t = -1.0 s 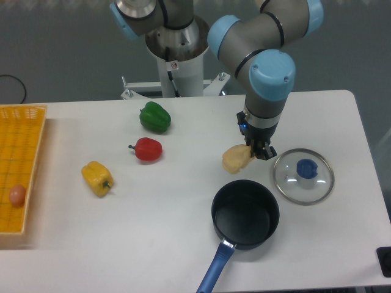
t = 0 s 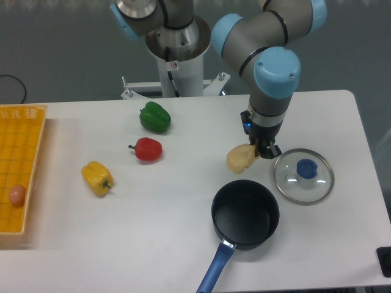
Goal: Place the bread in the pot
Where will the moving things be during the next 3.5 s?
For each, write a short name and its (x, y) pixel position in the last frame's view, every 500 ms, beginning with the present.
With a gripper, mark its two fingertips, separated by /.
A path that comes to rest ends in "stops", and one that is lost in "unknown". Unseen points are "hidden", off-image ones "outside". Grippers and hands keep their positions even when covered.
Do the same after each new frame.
piece of bread: (243, 158) (249, 170) (250, 188) (246, 211) (243, 212) (239, 214) (247, 217) (247, 214)
gripper: (257, 155)/(252, 147) (265, 164)/(259, 156) (271, 185)/(265, 176) (262, 208)/(256, 200) (260, 209)/(253, 200) (261, 218)/(248, 199) (264, 221)/(245, 193) (266, 217)/(246, 189)

